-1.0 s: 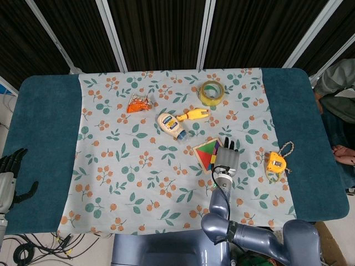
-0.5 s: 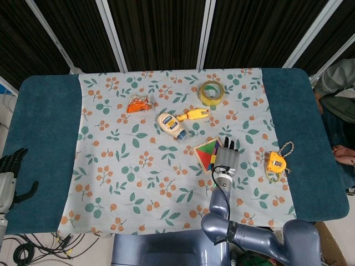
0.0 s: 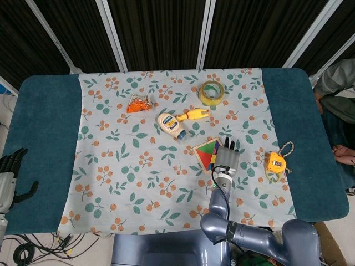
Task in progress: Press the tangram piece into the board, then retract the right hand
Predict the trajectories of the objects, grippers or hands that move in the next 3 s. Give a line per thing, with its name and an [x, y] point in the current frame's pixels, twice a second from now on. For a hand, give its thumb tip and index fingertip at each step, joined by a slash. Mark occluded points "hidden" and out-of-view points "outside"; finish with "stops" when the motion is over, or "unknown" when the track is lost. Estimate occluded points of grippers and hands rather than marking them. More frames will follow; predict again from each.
right robot hand: [217, 163]/[221, 150] [216, 163]/[220, 150] [216, 163]/[220, 150] [214, 163]/[218, 146] [218, 165]/[224, 141] [250, 176]/[259, 141] [279, 195]/[288, 161]

